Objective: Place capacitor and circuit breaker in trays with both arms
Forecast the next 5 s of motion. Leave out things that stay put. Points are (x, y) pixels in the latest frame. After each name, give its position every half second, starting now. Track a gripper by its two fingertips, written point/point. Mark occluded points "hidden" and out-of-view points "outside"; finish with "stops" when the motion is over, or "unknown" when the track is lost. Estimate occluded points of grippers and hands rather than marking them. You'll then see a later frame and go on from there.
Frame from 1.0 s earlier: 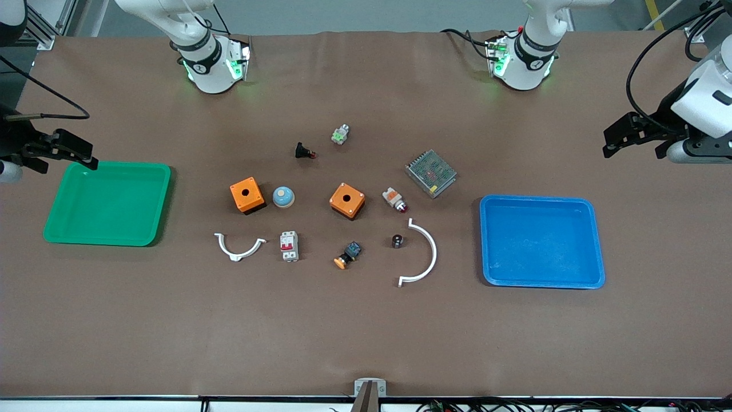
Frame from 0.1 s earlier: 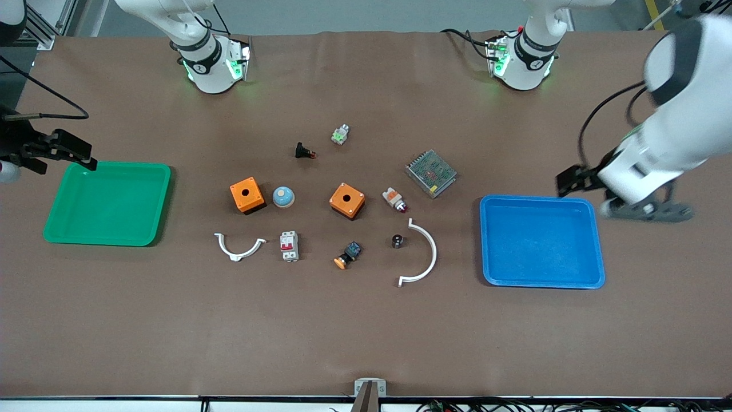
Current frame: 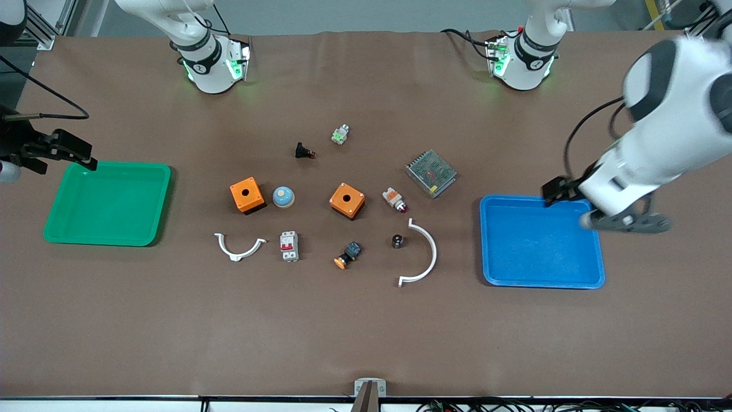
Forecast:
white and red circuit breaker: (289, 245) (289, 245) (289, 245) (289, 245) (289, 245) (289, 245) (290, 245) (288, 249) (232, 256) (148, 230) (139, 215)
robot's left gripper: (546, 204)/(589, 207) (451, 256)/(488, 253) (401, 257)/(430, 250) (387, 252)/(407, 245) (384, 247)/(403, 241) (388, 244)/(404, 240) (391, 246)/(402, 243) (433, 267)/(444, 262) (496, 275)/(507, 271) (530, 252)/(542, 249) (547, 247)/(559, 245)
robot's right gripper: (48, 170)/(95, 167) (72, 182)/(115, 179) (194, 221)/(231, 213) (253, 238)/(286, 231) (274, 239)/(305, 235) (273, 245)/(304, 241) (276, 244)/(304, 241) (287, 247)/(300, 245) (227, 247)/(242, 247) (123, 216)/(138, 214) (109, 189)/(121, 188)

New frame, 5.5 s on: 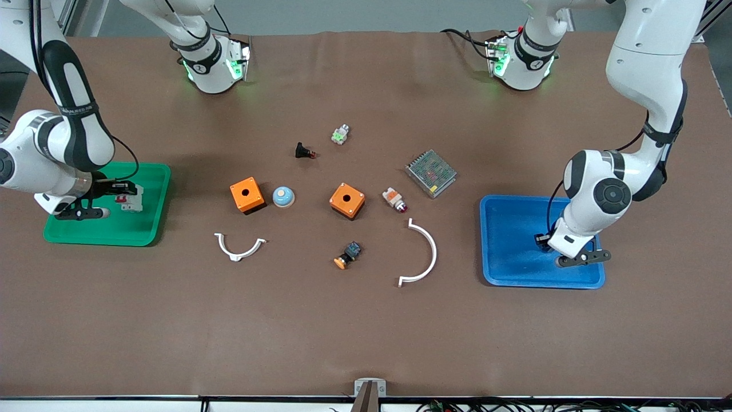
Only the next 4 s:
robot's left gripper: (544, 248)/(555, 246) (545, 250)/(556, 248) (544, 253)/(559, 251) (542, 256)/(562, 252) (548, 253)/(582, 248) (593, 221)/(637, 216) (615, 167)/(666, 165) (604, 142)/(653, 141) (620, 134)/(672, 132)
robot's right gripper: (122, 192)/(134, 192) (122, 200)/(135, 199) (79, 211)/(112, 208) (54, 226)/(94, 218) (53, 195)/(97, 187) (45, 157)/(91, 153) (46, 158)/(92, 154) (55, 153)/(100, 150) (53, 149)/(98, 146)

